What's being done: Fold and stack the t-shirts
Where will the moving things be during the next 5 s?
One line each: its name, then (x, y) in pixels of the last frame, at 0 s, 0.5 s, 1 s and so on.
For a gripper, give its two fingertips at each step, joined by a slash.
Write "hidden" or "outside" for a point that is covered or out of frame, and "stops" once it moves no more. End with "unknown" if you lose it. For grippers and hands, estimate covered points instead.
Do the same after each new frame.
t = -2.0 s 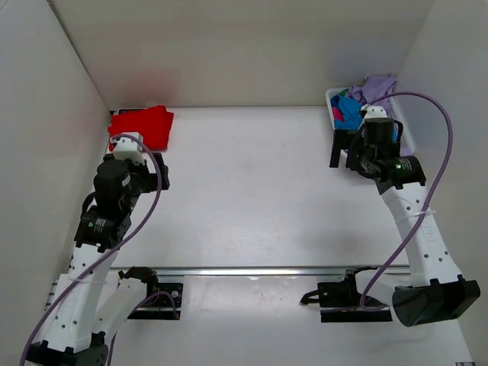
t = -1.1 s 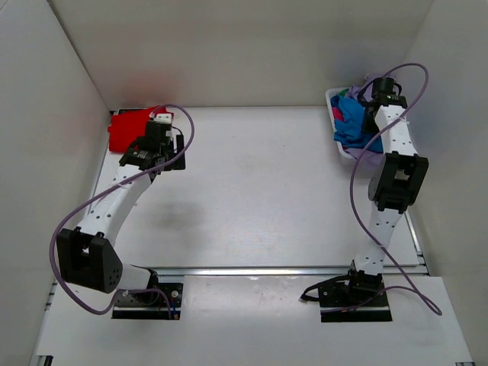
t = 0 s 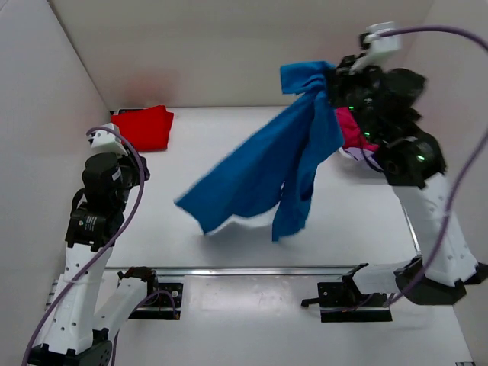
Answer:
blue t-shirt: (271, 156) (263, 206) (263, 207) (263, 207) (263, 207) (261, 207) (260, 206) (256, 204) (243, 200) stops
robot's left gripper: (133, 159)/(144, 156) (157, 170)/(167, 169) (190, 213)/(202, 215) (188, 203)/(203, 205) (185, 201)/(200, 202) (185, 202)/(200, 203) (184, 203)/(198, 204) (171, 198)/(186, 197) (182, 216)/(195, 216) (197, 232)/(210, 232) (203, 228)/(204, 228)
robot's right gripper: (322, 70)/(325, 69) (261, 118)/(280, 113) (303, 171)/(312, 169) (300, 214)/(308, 213) (295, 221)/(302, 221) (296, 221)/(298, 221) (276, 189)/(278, 189) (220, 127)/(223, 127) (252, 125)/(267, 122) (297, 198)/(313, 195) (297, 212)/(312, 211)

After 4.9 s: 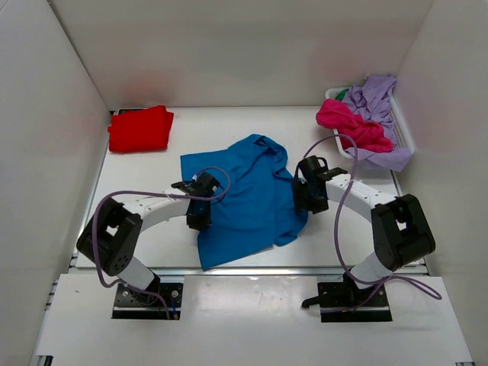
blue t-shirt: (245, 199) (243, 195) (241, 190) (239, 185) (238, 182) (238, 182) (238, 182) (238, 182) (239, 183) (239, 183) (241, 173)
robot's left gripper: (202, 229)/(205, 229) (188, 215)/(188, 215) (163, 193)/(176, 191) (155, 210)/(170, 207) (158, 220)/(172, 217) (158, 219)/(173, 214) (166, 216)/(175, 213) (172, 216)/(172, 216) (176, 218)/(176, 218) (175, 217)/(175, 217) (168, 175)/(168, 175)
robot's right gripper: (298, 213)/(313, 212) (303, 210)/(305, 210) (314, 179)/(328, 179) (313, 201)/(330, 201) (310, 214)/(325, 214) (310, 214)/(324, 215) (311, 212)/(324, 214) (313, 221)/(327, 223) (319, 228)/(332, 231) (318, 225)/(320, 226) (322, 188)/(325, 188)

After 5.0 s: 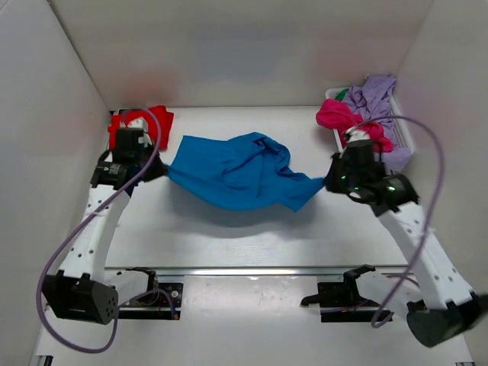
blue t-shirt: (241, 172) (244, 153) (239, 174) (239, 118) (255, 122) (254, 172) (261, 197) (248, 191) (242, 186) stops
robot's left gripper: (166, 168)/(166, 168) (129, 79)/(129, 79) (159, 79)/(159, 79) (152, 69)/(152, 69) (154, 100)/(154, 100) (119, 124)/(119, 124) (153, 123)/(153, 123) (176, 139)/(176, 139) (175, 119)/(181, 115) (159, 142)/(169, 138) (152, 210)/(163, 206)
robot's right gripper: (325, 181)/(328, 181) (375, 107)/(379, 107) (339, 83)/(342, 83) (336, 59)/(339, 58) (370, 100)/(374, 100) (400, 107)/(404, 106) (355, 80)/(358, 80) (293, 116)/(295, 116) (279, 105)/(299, 102) (301, 118)/(326, 116) (300, 203)/(318, 203)

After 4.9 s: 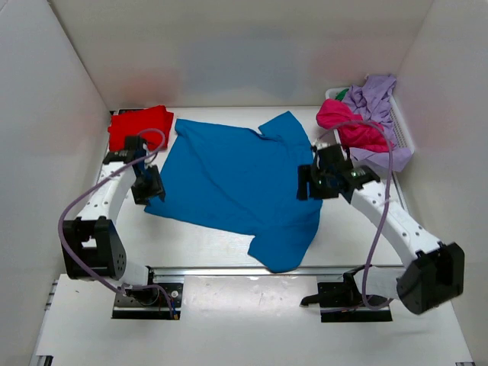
robot's left gripper: (151, 204)/(163, 199) (149, 210)/(159, 207) (151, 207)/(151, 207) (151, 206)/(151, 206) (151, 202)/(151, 202) (157, 211)/(157, 211) (157, 209)/(157, 209) (157, 208)/(157, 208) (159, 207)/(159, 207) (157, 222)/(166, 220) (162, 221)/(162, 221)
robot's right gripper: (299, 196)/(318, 195) (294, 219)/(311, 221) (292, 230)/(308, 232) (290, 249)/(304, 250) (314, 227)/(316, 228) (317, 226)/(331, 227) (312, 235)/(324, 236) (315, 218)/(318, 219) (315, 224)/(317, 224) (314, 225)/(316, 226) (307, 226)/(327, 230)

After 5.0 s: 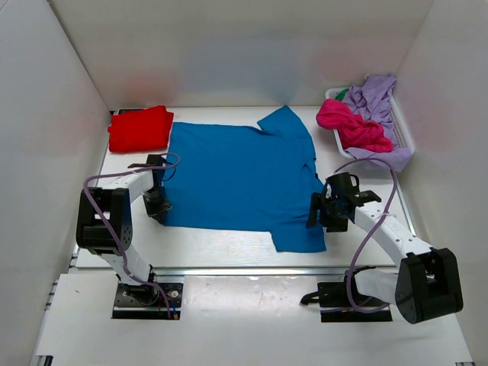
blue t-shirt: (245, 179) (245, 179) (245, 179) (245, 170) (245, 175) (244, 178) (243, 170) (242, 165) stops
robot's left gripper: (162, 221)/(162, 221) (162, 221)/(162, 221) (163, 221)/(163, 221) (161, 207)/(161, 207) (159, 205)/(159, 205) (159, 214)/(159, 214) (163, 187)/(163, 187) (162, 185)/(162, 185) (164, 171)/(164, 171) (164, 172)/(164, 172) (151, 171)/(161, 167)
robot's right gripper: (307, 226)/(327, 230) (308, 241)/(329, 247) (316, 250)/(324, 253) (317, 226)/(320, 226) (325, 226)/(327, 227) (320, 221)/(323, 221) (311, 181)/(313, 180) (302, 161)/(304, 160) (303, 155)/(306, 154) (300, 146)/(303, 146) (311, 136)/(327, 135)

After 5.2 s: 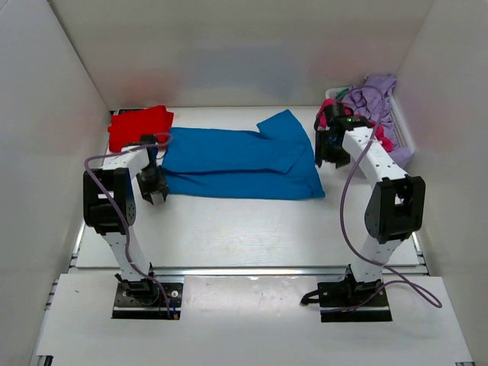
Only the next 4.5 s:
blue t-shirt: (242, 161) (242, 161) (242, 161) (242, 165) (243, 178) (244, 196) stops
robot's left gripper: (153, 202)/(164, 199) (156, 195)/(169, 190) (158, 193)/(166, 189) (162, 190)/(162, 190) (159, 219)/(159, 219) (151, 227)/(164, 224) (159, 173)/(168, 169) (163, 163)/(173, 160) (166, 157)/(175, 154) (163, 160)/(175, 156)
robot's right gripper: (321, 166)/(336, 166) (311, 193)/(329, 196) (307, 199)/(326, 204) (313, 190)/(315, 190) (322, 208)/(325, 209) (326, 225)/(345, 229) (310, 157)/(326, 159) (302, 145)/(317, 147) (296, 139)/(311, 140) (292, 143)/(307, 144)

